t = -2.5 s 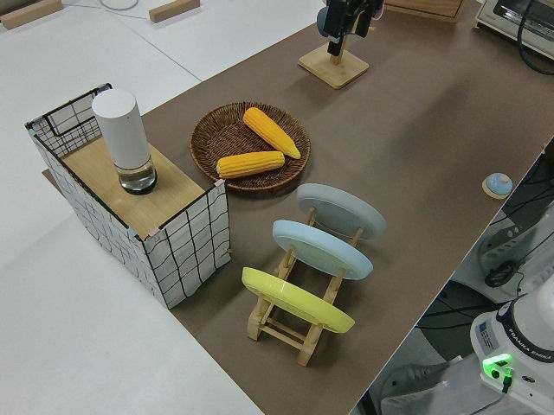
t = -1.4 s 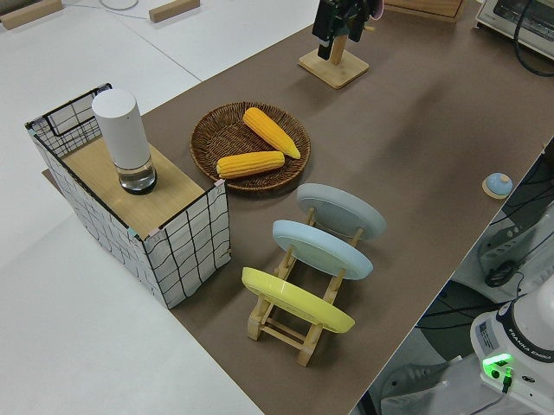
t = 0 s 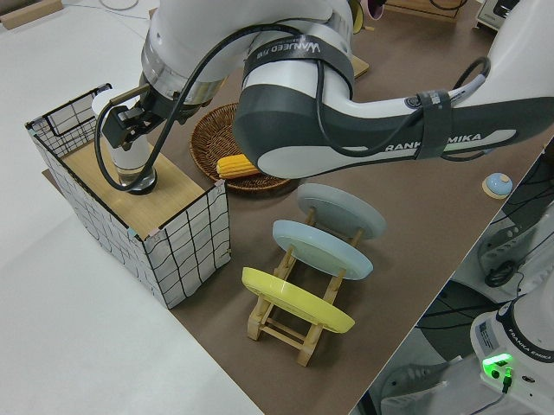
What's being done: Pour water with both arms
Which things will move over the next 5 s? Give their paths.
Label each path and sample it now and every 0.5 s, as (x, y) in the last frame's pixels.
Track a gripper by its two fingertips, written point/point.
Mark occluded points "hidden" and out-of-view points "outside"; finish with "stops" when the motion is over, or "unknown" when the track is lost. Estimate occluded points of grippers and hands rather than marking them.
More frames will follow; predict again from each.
white and clear water bottle: (125, 142) (122, 140) (120, 139) (120, 140) (120, 140) (120, 137) (124, 123) (143, 100) (192, 69) (247, 65) (303, 61)
pink mug: (370, 4) (370, 4) (370, 4) hidden hidden hidden hidden (409, 2) hidden hidden (371, 99)
robot's left gripper: (176, 119)/(125, 143) (146, 116)/(95, 141) (142, 122)/(95, 150) (141, 125)/(95, 154) (143, 133)/(100, 161) (136, 137)/(106, 156) (137, 123)/(107, 143) (153, 100)/(123, 121) (207, 66)/(181, 86) (261, 61)/(241, 81) (308, 63)/(293, 79)
robot's right gripper: outside/(375, 3) outside/(372, 0) outside outside outside outside outside outside (448, 6)/(448, 7) (424, 55)/(423, 56) (393, 90)/(391, 90)

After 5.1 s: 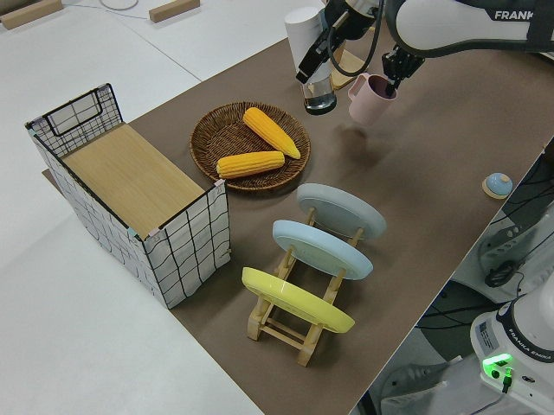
white and clear water bottle: (311, 61) (320, 63) (329, 66) (356, 71) (384, 77) (406, 87) (409, 98) (407, 102) stops
pink mug: (371, 99) (365, 107) (359, 114) stops
robot's left gripper: (314, 63)/(299, 80) (334, 69)/(320, 84) (335, 69)/(321, 84) (358, 70)/(344, 84) (389, 80)/(374, 93) (411, 89)/(396, 103) (414, 100)/(399, 113) (412, 105)/(397, 118) (412, 100)/(397, 112) (410, 106)/(395, 118) (408, 106)/(394, 118)
robot's right gripper: (389, 92)/(388, 92) (381, 107)/(373, 107) (396, 82)/(373, 82) outside outside outside outside stops

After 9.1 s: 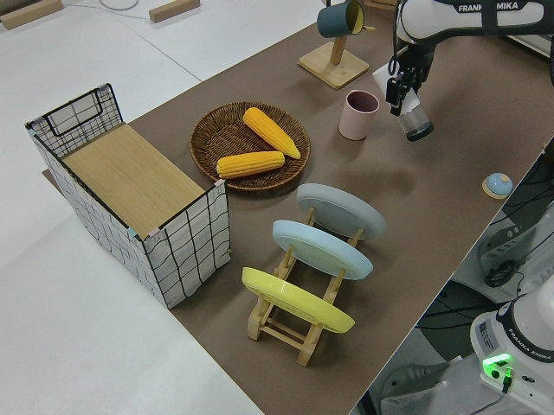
white and clear water bottle: (403, 100) (387, 96) (371, 91) (353, 84) (314, 52) (267, 45) (212, 68) (156, 91) (137, 108) (127, 124) (117, 139)
robot's left gripper: (409, 103)/(396, 115) (407, 113)/(394, 124) (400, 107)/(387, 119) (357, 88)/(344, 101) (319, 50)/(305, 64) (263, 35)/(245, 49) (208, 40)/(185, 55) (168, 82)/(139, 99) (147, 117)/(115, 135) (135, 129)/(103, 147) (133, 136)/(101, 153)

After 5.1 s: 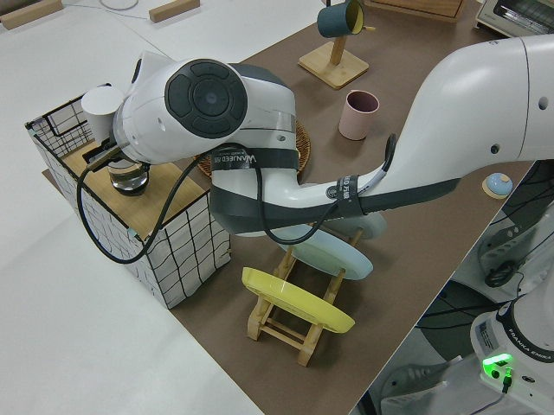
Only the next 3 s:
robot's left gripper: (131, 137)/(99, 155) (130, 140)/(99, 157) (137, 133)/(89, 160) (157, 142)/(110, 170) (178, 142)/(128, 170) (274, 82)/(235, 112) (357, 31)/(327, 52)

